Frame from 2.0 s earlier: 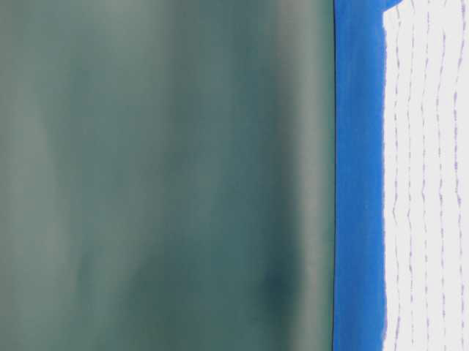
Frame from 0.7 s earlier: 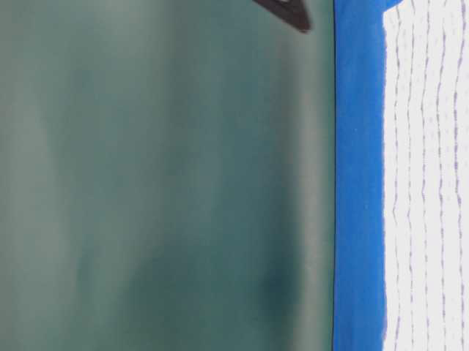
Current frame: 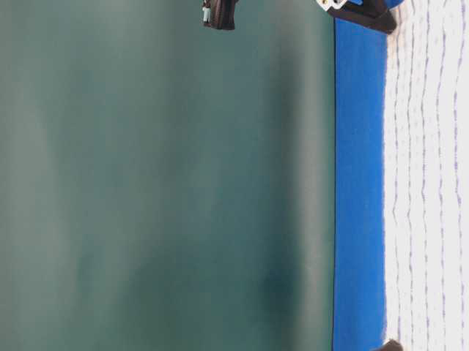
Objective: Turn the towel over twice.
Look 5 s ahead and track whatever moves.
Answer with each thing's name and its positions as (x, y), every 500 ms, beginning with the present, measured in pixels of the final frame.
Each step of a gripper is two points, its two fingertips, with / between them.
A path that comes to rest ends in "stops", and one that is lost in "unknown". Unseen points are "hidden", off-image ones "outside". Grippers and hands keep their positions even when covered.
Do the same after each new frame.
blue-striped white towel: (437, 177) (430, 178) (383, 180) (285, 182) (237, 177) (276, 177) (350, 181) (425, 184) stops
left gripper: (402, 347)/(393, 340) (381, 346)/(374, 341) (304, 339)/(298, 335) (168, 324)/(162, 320) (141, 322)/(133, 319) (176, 327)/(169, 323) outside outside outside outside outside
right gripper: (395, 28)/(389, 33) (376, 30)/(371, 35) (309, 32)/(305, 36) (184, 32)/(180, 36) (129, 25)/(124, 30) (166, 20)/(161, 24) outside outside outside outside outside

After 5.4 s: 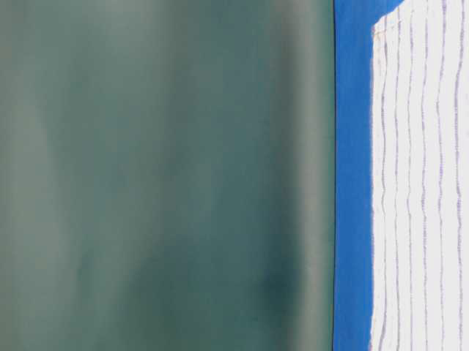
blue-striped white towel: (427, 183) (427, 183) (427, 183) (427, 183) (427, 183) (423, 183) (385, 182) (295, 179) (247, 176) (304, 176) (367, 176)
left gripper: outside outside outside outside (388, 346)/(379, 340) (371, 344)/(365, 340) (301, 327)/(295, 324) (184, 314)/(176, 310) (145, 318)/(137, 314) outside outside
right gripper: outside outside (322, 35)/(317, 40) (362, 36)/(357, 42) (385, 36)/(380, 42) (372, 37)/(368, 43) (310, 38)/(306, 44) (193, 34)/(189, 39) (142, 26)/(138, 30) outside outside

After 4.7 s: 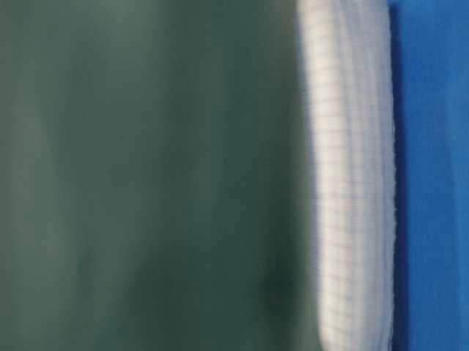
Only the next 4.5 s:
blue-striped white towel: (352, 175) (379, 176) (406, 177) (433, 178) stops

